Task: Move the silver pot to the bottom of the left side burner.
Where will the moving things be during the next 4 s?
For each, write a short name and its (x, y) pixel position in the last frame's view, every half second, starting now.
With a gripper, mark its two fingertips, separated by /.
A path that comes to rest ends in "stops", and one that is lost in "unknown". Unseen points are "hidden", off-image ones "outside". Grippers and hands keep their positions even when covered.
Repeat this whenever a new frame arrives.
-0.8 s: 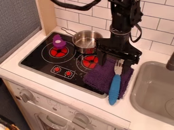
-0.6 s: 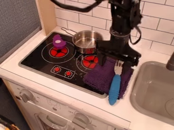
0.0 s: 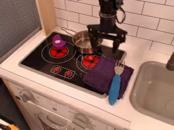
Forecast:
silver pot: (87, 42) (87, 42) (87, 42) (86, 43) (83, 39) (71, 39) (53, 50) (38, 60) (35, 62)
black robot gripper: (94, 48)/(114, 53) (93, 47)/(112, 51) (97, 48)/(106, 51) (100, 48)/(104, 50) (99, 42)/(103, 44) (86, 43)/(91, 45) (67, 54)/(72, 56) (51, 64)/(56, 66) (46, 67)/(53, 69)

